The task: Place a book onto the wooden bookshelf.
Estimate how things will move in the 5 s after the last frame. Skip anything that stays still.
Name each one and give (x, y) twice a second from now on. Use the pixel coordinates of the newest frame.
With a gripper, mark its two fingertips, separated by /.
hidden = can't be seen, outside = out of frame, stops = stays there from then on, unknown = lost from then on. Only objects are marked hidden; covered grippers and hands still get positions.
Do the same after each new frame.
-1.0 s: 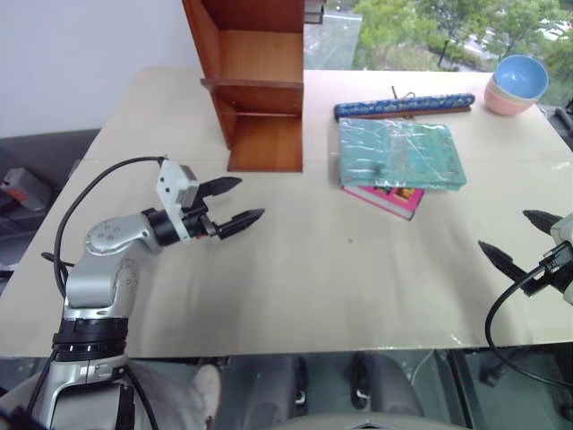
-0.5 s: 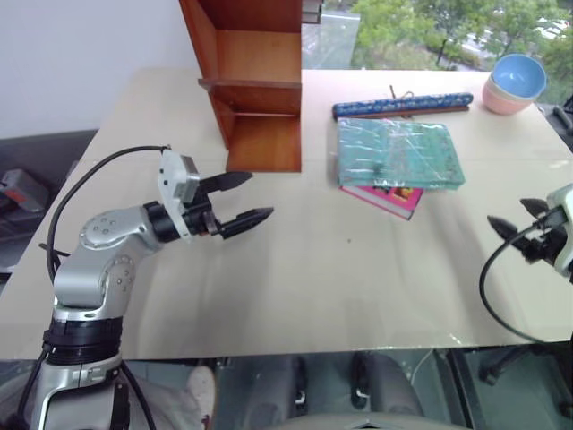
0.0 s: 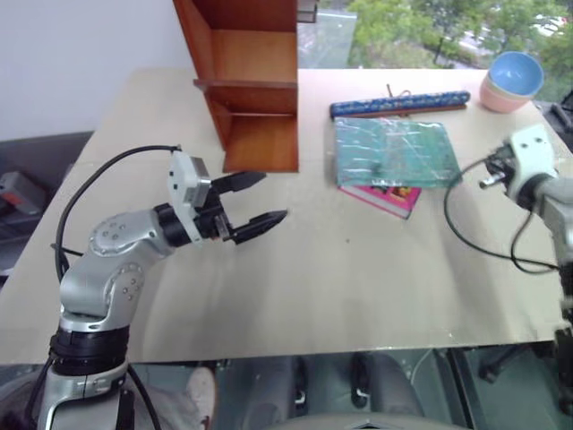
green plastic-wrapped book: (395, 153) (377, 151) (369, 153) (368, 153) (368, 153) (370, 149) (374, 150) (373, 161) (374, 161) (390, 109) (415, 24)
pink book: (395, 167) (395, 167) (395, 167) (395, 167) (395, 167) (396, 164) (400, 170) (401, 175) stops
left gripper: (267, 175)/(287, 212) (262, 182)/(286, 217) (279, 195)/(305, 211) (329, 167)/(333, 180) (353, 157)/(349, 171) (351, 159)/(349, 167) (354, 159)/(351, 168) (353, 162)/(350, 173) (351, 164)/(349, 173) (368, 104)/(362, 112) (392, 2)/(383, 13)
right gripper: (484, 163)/(494, 153) (435, 185)/(443, 178) (405, 217)/(419, 207) (409, 214)/(446, 183) (404, 206)/(449, 168) (398, 225)/(441, 186) (405, 228)/(449, 191) (404, 223)/(448, 184) (403, 221)/(447, 182) (421, 215)/(470, 178) (452, 205)/(509, 173)

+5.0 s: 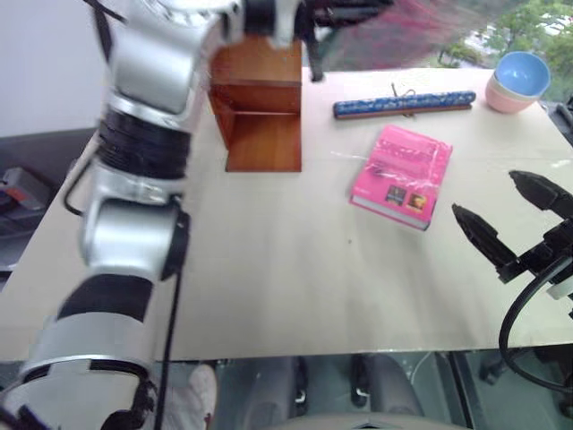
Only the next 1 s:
green plastic-wrapped book: (415, 24) (283, 40) (260, 45)
left gripper: (392, 2)/(383, 13) (273, 25)/(272, 39) (253, 30)/(253, 45)
right gripper: (452, 205)/(509, 173) (429, 187)/(478, 153) (445, 170)/(498, 132)

